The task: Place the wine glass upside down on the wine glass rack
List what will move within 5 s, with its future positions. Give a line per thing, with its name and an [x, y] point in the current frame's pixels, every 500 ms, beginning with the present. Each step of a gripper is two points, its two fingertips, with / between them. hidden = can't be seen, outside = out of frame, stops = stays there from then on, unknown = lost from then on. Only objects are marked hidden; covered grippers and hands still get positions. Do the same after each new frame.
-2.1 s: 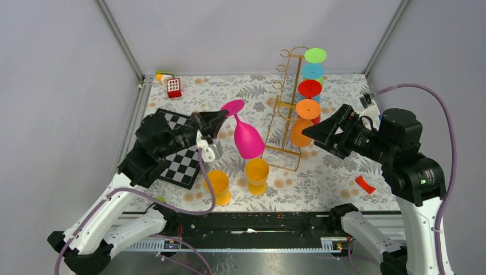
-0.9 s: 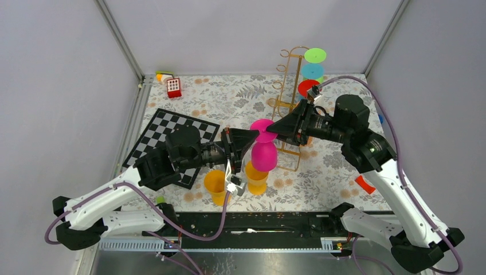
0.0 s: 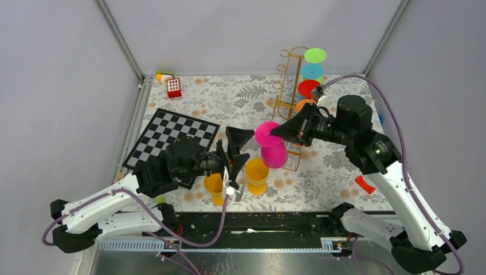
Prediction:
pink wine glass: [272, 147] [279, 149] [284, 151] [284, 150] [281, 145] [278, 141] [276, 141] [267, 136] [254, 129] [242, 120] [240, 107]
robot's left gripper: [254, 133]/[250, 156] [237, 132]/[247, 161] [237, 124]/[253, 145] [239, 129]/[248, 129] [254, 135]/[256, 131] [264, 137]/[265, 136] [265, 135]/[265, 135] [261, 131]/[261, 131] [250, 126]/[250, 126] [243, 117]/[243, 117] [243, 102]/[243, 102]
robot's right gripper: [272, 131]/[272, 131] [278, 137]/[278, 137] [280, 139]/[280, 139] [280, 139]/[280, 139] [277, 135]/[277, 135] [274, 132]/[274, 132] [272, 130]/[275, 132] [268, 123]/[280, 128] [267, 117]/[281, 121] [272, 108]/[288, 113] [283, 104]/[298, 111]

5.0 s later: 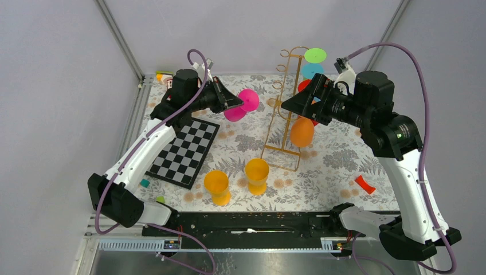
pink wine glass: [240, 106] [244, 91] [252, 80] [261, 71] [266, 74] [270, 76] [273, 78] [275, 80] [277, 80] stops
robot's left gripper: [243, 102]/[243, 102] [244, 85]/[244, 85] [252, 64]/[252, 64] [258, 60]/[258, 60] [263, 62]/[263, 61] [267, 62]/[267, 62] [270, 65]/[270, 65] [272, 66]/[272, 66] [274, 66]/[274, 66] stops
robot's right gripper: [283, 104]/[299, 111] [288, 111]/[303, 118] [284, 104]/[301, 112] [290, 96]/[305, 106] [291, 92]/[304, 102] [292, 91]/[305, 102] [291, 93]/[304, 104] stops

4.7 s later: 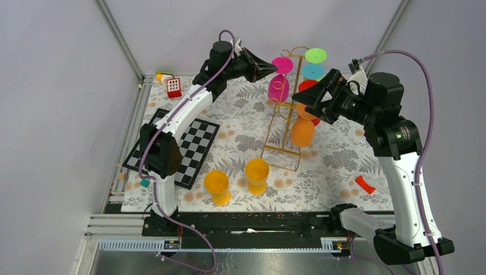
yellow wine glass: [257, 176] [257, 176] [257, 176] [257, 176] [257, 176] [257, 176] [257, 176] [255, 178] [254, 178] [249, 164] [239, 134]
robot's left gripper: [276, 67]/[276, 67] [275, 71]/[277, 66] [262, 85]/[271, 67] [236, 82]/[248, 69] [222, 106]/[238, 104] [238, 135]/[254, 145] [243, 153]/[255, 165] [247, 164]/[256, 173] [250, 170]/[251, 172] [248, 162]/[248, 162] [232, 130]/[232, 130]
robot's right gripper: [294, 96]/[306, 107] [294, 96]/[306, 107] [296, 96]/[308, 107] [297, 95]/[309, 107] [296, 96]/[308, 110] [298, 104]/[309, 118] [301, 113]/[311, 127] [303, 113]/[313, 127] [303, 110]/[313, 124] [303, 101]/[313, 116] [303, 90]/[316, 104]

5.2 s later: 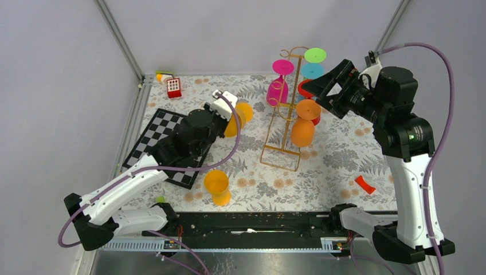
yellow wine glass: [236, 120] [237, 73] [262, 85] [268, 90] [270, 93] [270, 94] [270, 92] [276, 90] [285, 79] [292, 68] [278, 81]
robot's left gripper: [227, 112]/[227, 112] [223, 65]/[224, 65] [248, 74]/[249, 75] [256, 79]/[257, 79] [259, 81]/[260, 82] [259, 83]/[259, 83] [249, 73]/[264, 87] [242, 73]/[264, 96] [238, 88]/[259, 109] [224, 98]/[246, 109] [206, 105]/[228, 105]
robot's right gripper: [303, 85]/[317, 99] [304, 78]/[320, 88] [299, 74]/[314, 80] [297, 71]/[309, 74] [295, 76]/[302, 77] [292, 86]/[293, 86] [293, 86]/[294, 86] [302, 83]/[303, 83] [317, 72]/[318, 72] [324, 61]/[325, 61] [308, 63]/[309, 62]

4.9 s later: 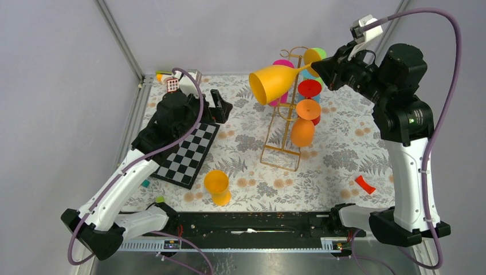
yellow wine glass: [282, 78] [260, 93] [251, 116] [244, 125] [243, 115] [244, 109] stops
robot's left gripper: [209, 103]/[231, 105] [196, 108]/[218, 105] [187, 105]/[211, 104] [191, 102]/[214, 99] [200, 103]/[219, 98] [214, 92]/[223, 85] [231, 95]/[234, 90] [237, 95]/[238, 94] [241, 97]/[242, 96] stops
robot's right gripper: [312, 63]/[313, 63] [284, 69]/[285, 69] [267, 86]/[268, 86] [244, 113]/[244, 112] [242, 103]/[242, 103] [245, 100]/[245, 100] [246, 100]/[246, 100] [246, 101]/[246, 100] [248, 101]/[248, 101] [247, 102]/[247, 101] [247, 110]/[249, 91]

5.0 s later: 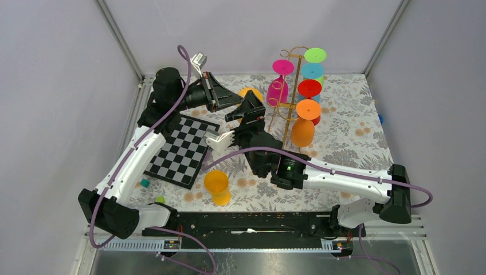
yellow wine glass: [248, 107] [236, 107] [221, 107] [217, 107] [217, 107] [219, 105] [233, 101] [248, 97] [262, 94] [267, 93] [271, 93]
robot's left gripper: [243, 98]/[243, 98] [236, 101]/[237, 101] [223, 104]/[224, 104] [221, 104]/[221, 104] [221, 104]/[222, 104] [225, 100]/[225, 100] [237, 88]/[238, 87] [248, 81]/[249, 80] [257, 79]/[257, 78] [262, 78]/[262, 78] [266, 77]/[266, 77]
robot's right gripper: [247, 110]/[249, 91] [246, 115]/[247, 95] [244, 120]/[246, 96] [244, 111]/[258, 83] [255, 85]/[279, 69] [297, 57]/[316, 63] [329, 58]/[346, 72] [335, 66]/[351, 81] [340, 71]/[355, 87] [339, 74]/[354, 90] [342, 75]/[356, 91]

